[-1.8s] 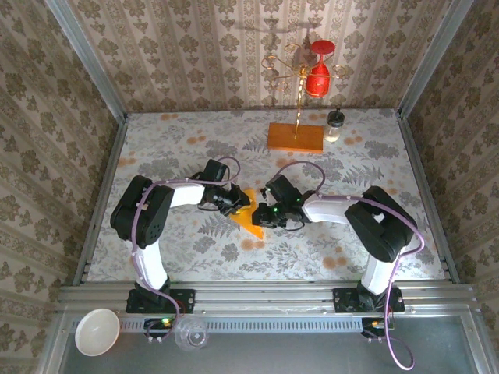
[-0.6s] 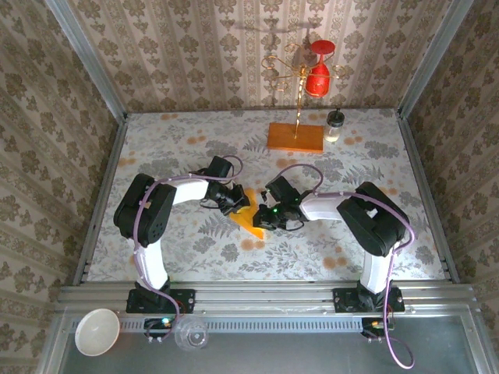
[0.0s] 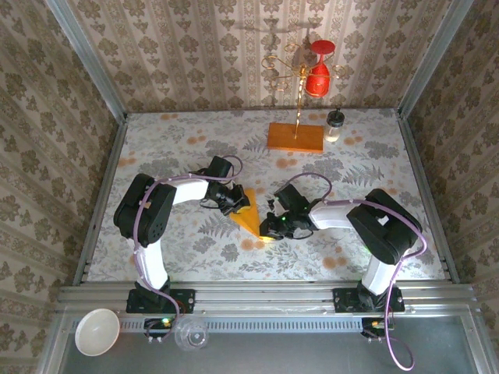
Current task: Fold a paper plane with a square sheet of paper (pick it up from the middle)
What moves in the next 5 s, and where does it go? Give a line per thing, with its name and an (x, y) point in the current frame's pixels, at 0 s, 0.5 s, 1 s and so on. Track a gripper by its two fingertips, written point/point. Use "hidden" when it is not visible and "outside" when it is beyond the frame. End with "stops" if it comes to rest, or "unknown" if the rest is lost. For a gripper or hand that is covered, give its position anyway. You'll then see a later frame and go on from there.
orange folded paper: (245, 210) (245, 210) (245, 210) (245, 210) (245, 209) (246, 209) (247, 208) (247, 208) (248, 203) (250, 182) (251, 175)
robot's left gripper: (248, 209)/(249, 208) (248, 209)/(249, 208) (248, 209)/(249, 208) (249, 208)/(251, 206) (242, 199)/(244, 197) (226, 182)/(229, 180) (217, 179)/(225, 173) (228, 207)/(237, 198) (229, 204)/(238, 195) (235, 186)/(243, 177) (251, 179)/(255, 174)
robot's right gripper: (260, 235)/(262, 236) (266, 231)/(269, 232) (255, 224)/(257, 224) (257, 226)/(259, 227) (258, 225)/(259, 226) (258, 225)/(259, 225) (259, 199)/(267, 201) (258, 199)/(265, 200) (254, 202)/(255, 202) (255, 175)/(256, 175) (255, 169)/(255, 169)

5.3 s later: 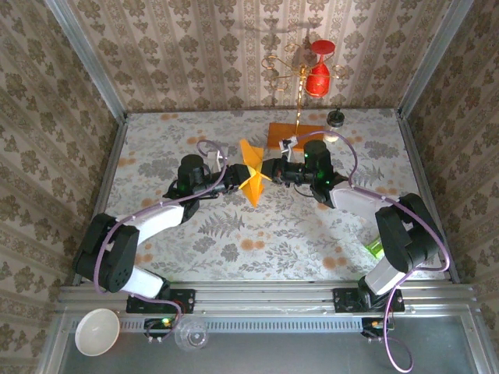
orange folded paper: (252, 171) (252, 171) (251, 173) (237, 174) (219, 178) (233, 185) (237, 190) (241, 194) (245, 192) (247, 191) (261, 201)
robot's left gripper: (253, 175)/(255, 172) (253, 175)/(255, 172) (253, 176)/(254, 175) (240, 175)/(242, 174) (221, 182)/(223, 183) (232, 191)/(235, 194) (243, 194)/(251, 198) (255, 205)/(268, 206) (231, 197)/(243, 194) (234, 196)/(244, 192) (248, 210)/(254, 206)
robot's right gripper: (256, 168)/(257, 168) (258, 166)/(258, 167) (263, 165)/(267, 170) (289, 167)/(300, 172) (313, 189)/(326, 194) (320, 201)/(333, 207) (320, 200)/(334, 207) (315, 198)/(330, 205) (309, 198)/(322, 206) (295, 202)/(308, 210) (276, 207)/(285, 215)

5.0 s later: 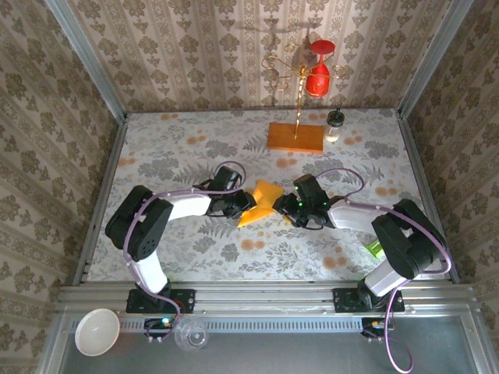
orange folded paper: (261, 201) (262, 201) (262, 201) (262, 199) (262, 197) (264, 196) (268, 194) (271, 193) (273, 197) stops
robot's left gripper: (248, 210)/(254, 206) (249, 210)/(253, 206) (249, 210)/(254, 206) (249, 210)/(253, 206) (246, 209)/(254, 203) (244, 199)/(262, 203) (252, 204)/(267, 216) (258, 209)/(267, 218) (263, 209)/(268, 214) (266, 213)/(269, 215) (265, 208)/(266, 209)
robot's right gripper: (276, 207)/(285, 215) (273, 206)/(279, 212) (271, 206)/(276, 211) (268, 206)/(272, 209) (270, 206)/(270, 206) (273, 201)/(274, 202) (276, 196)/(276, 197) (278, 197)/(278, 197) (278, 200)/(279, 201) (289, 189)/(297, 201) (295, 194)/(307, 205)

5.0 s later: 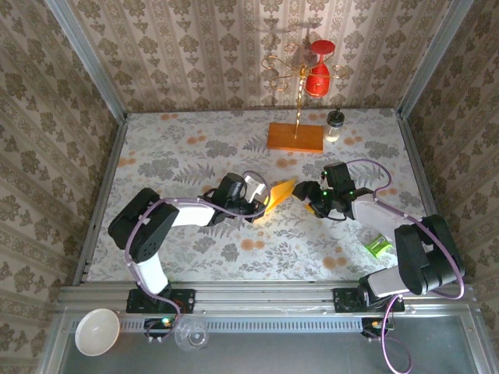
robot's left gripper: (265, 208)/(266, 209) (268, 212)/(269, 212) (268, 209)/(269, 209) (268, 210)/(269, 210) (268, 211)/(270, 210) (264, 211)/(269, 209) (258, 217)/(265, 215) (258, 218)/(263, 217) (258, 218)/(263, 217) (261, 205)/(266, 205) (271, 209)/(273, 209)
robot's right gripper: (295, 194)/(306, 205) (288, 201)/(302, 209) (280, 197)/(294, 203) (275, 196)/(290, 202) (276, 198)/(291, 202) stops

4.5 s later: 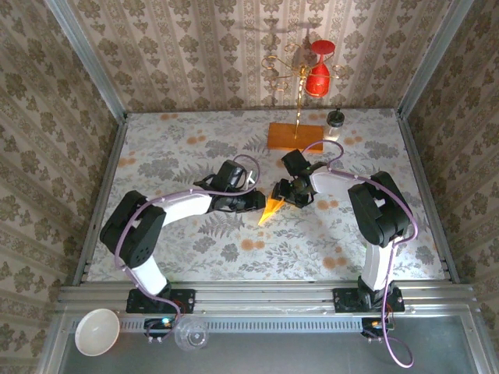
robot's left gripper: (262, 205)/(266, 204) (271, 209)/(273, 209) (271, 211)/(272, 211) stops
robot's right gripper: (278, 199)/(291, 204) (278, 199)/(291, 204) (278, 200)/(291, 204) (278, 200)/(291, 204) (279, 200)/(291, 204) (281, 201)/(291, 204) (285, 202)/(295, 205) (276, 197)/(278, 197) (278, 200)/(280, 200) (283, 199)/(284, 200) (293, 192)/(294, 193)

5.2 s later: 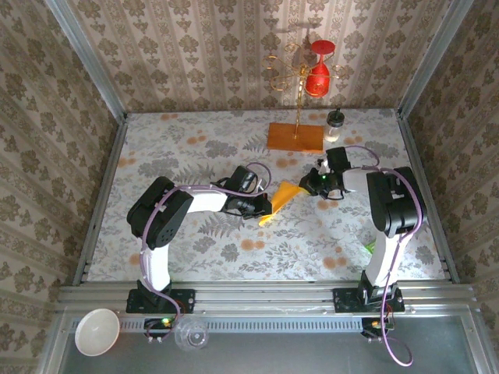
robot's left gripper: (271, 214)/(272, 214) (271, 215)/(271, 215) (271, 215)/(271, 215) (275, 209)/(276, 208) (274, 213)/(275, 213) (268, 225)/(268, 225) (260, 232)/(261, 232) (221, 200)/(235, 194) (199, 211)/(220, 200) stops
robot's right gripper: (301, 186)/(302, 187) (300, 184)/(302, 185) (279, 200)/(280, 201) (279, 201)/(280, 201) (279, 200)/(280, 201) (279, 201)/(280, 201) (278, 200)/(280, 201) (284, 188)/(298, 193) (275, 196)/(295, 199) (285, 201)/(298, 203) (291, 202)/(294, 203)

